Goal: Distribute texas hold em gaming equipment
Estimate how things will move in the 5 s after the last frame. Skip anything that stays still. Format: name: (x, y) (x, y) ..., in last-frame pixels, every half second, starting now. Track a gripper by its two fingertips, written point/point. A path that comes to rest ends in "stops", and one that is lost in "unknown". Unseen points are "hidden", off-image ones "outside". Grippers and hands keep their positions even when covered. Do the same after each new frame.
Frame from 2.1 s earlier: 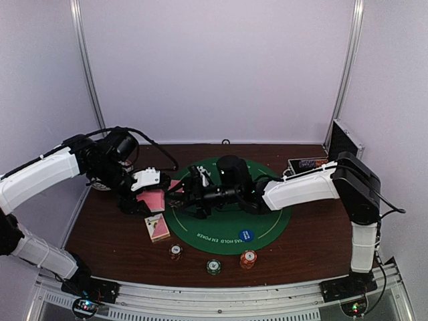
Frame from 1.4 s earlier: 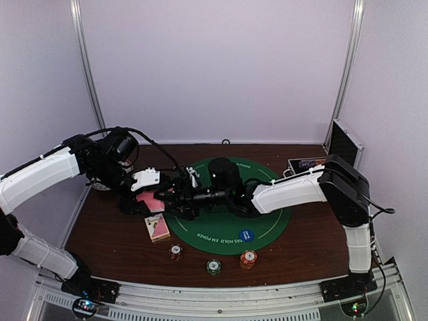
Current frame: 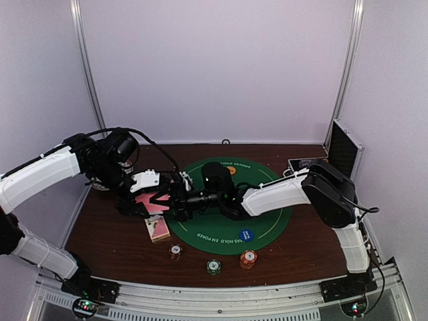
pink-backed playing card: (153, 201) (156, 201) (159, 201) (167, 196) (213, 160) (229, 163) (228, 168) stops
robot's right gripper: (152, 200)/(159, 212) (157, 199)/(165, 210) (164, 204)/(166, 207) (172, 198)/(172, 198) (220, 161)/(220, 161) (233, 163)/(233, 163) (229, 164)/(237, 172) (234, 160)/(250, 171) (205, 202)/(221, 214) (169, 199)/(182, 212) (153, 203)/(166, 216)

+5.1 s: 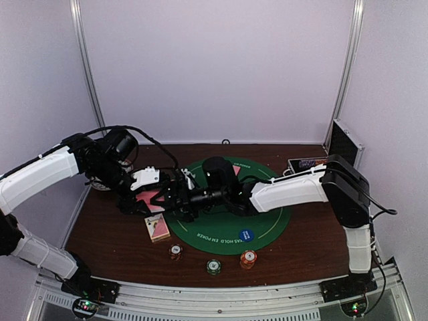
pink-backed playing card: (150, 200) (150, 200) (153, 199) (159, 199) (161, 199) (173, 195) (215, 214) (236, 226) (237, 225) (238, 223) (238, 222)
robot's right gripper: (151, 202)/(164, 215) (144, 201)/(156, 214) (151, 200)/(160, 212) (159, 198)/(167, 209) (162, 198)/(166, 204) (175, 198)/(175, 198) (219, 217)/(219, 217) (242, 230)/(242, 230) (243, 228)/(245, 230) (244, 218)/(245, 219) (245, 219)/(247, 220)

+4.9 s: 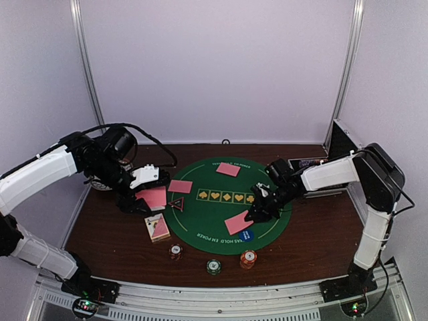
small stack of red poker chips: (249, 257) (249, 257) (249, 257) (249, 257) (249, 257) (249, 257) (249, 257) (249, 257) (249, 257) (250, 255) (253, 219)
robot's right gripper: (246, 220)/(247, 221) (242, 215)/(243, 216) (240, 215)/(247, 219) (243, 204)/(262, 205) (240, 246)/(265, 230) (237, 263)/(258, 248) (237, 263)/(254, 250) (238, 262)/(254, 250) (241, 260)/(252, 252) (243, 259)/(252, 251) (245, 219)/(256, 214)

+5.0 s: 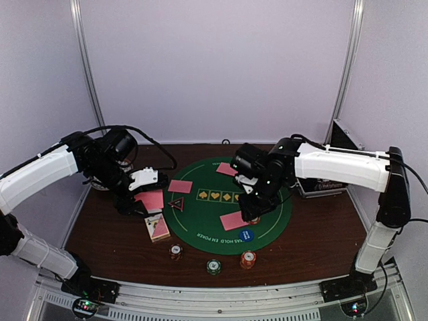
small stack of red poker chips: (253, 219) (247, 185) (245, 176) (245, 177) (245, 177) (245, 177) (245, 177) (245, 177) (245, 177) hidden hidden
small stack of red poker chips: (248, 259) (248, 259) (248, 259) (248, 259) (248, 259) (248, 259) (248, 259) (248, 259) (243, 252) (226, 231) (213, 223)
robot's right gripper: (245, 219)/(256, 214) (243, 177)/(252, 176) (243, 177)/(252, 176) (238, 175)/(251, 175) (238, 164)/(256, 163) (236, 242)/(258, 232) (235, 263)/(254, 252) (241, 262)/(254, 254) (241, 255)/(251, 249) (212, 228)/(222, 224) (193, 215)/(202, 212)

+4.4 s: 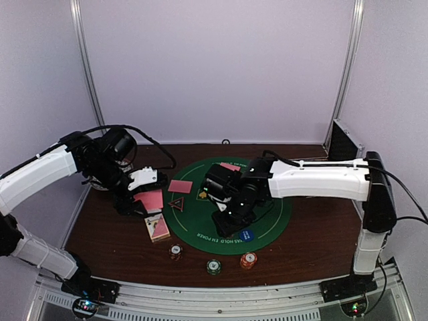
small stack of red poker chips: (229, 233) (216, 225) (203, 216) (193, 209) stops
small stack of red poker chips: (249, 259) (249, 259) (249, 259) (249, 259) (249, 259) (249, 259) (249, 259) (249, 259) (249, 259) (249, 258) (259, 239)
robot's right gripper: (221, 234)/(232, 229) (193, 216)/(203, 213) (189, 210)/(198, 208) (184, 208)/(200, 206) (205, 201)/(226, 197) (242, 255)/(266, 244) (237, 263)/(259, 254) (237, 262)/(254, 255) (239, 261)/(253, 255) (242, 261)/(252, 256) (252, 231)/(263, 228)

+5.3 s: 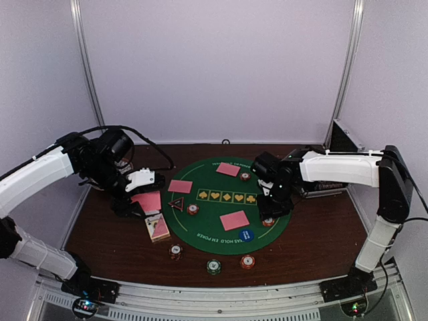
small stack of green poker chips: (213, 266) (213, 266) (213, 266) (213, 266) (213, 266) (213, 266) (213, 266) (213, 266) (214, 264) (224, 227) (250, 174)
robot's right gripper: (261, 220)/(271, 218) (259, 226)/(269, 224) (254, 221)/(273, 216) (213, 253)/(237, 239) (202, 267)/(222, 254) (205, 268)/(218, 260) (205, 269)/(218, 261) (207, 270)/(217, 263) (210, 267)/(219, 261) (218, 224)/(228, 220) (245, 172)/(255, 172)

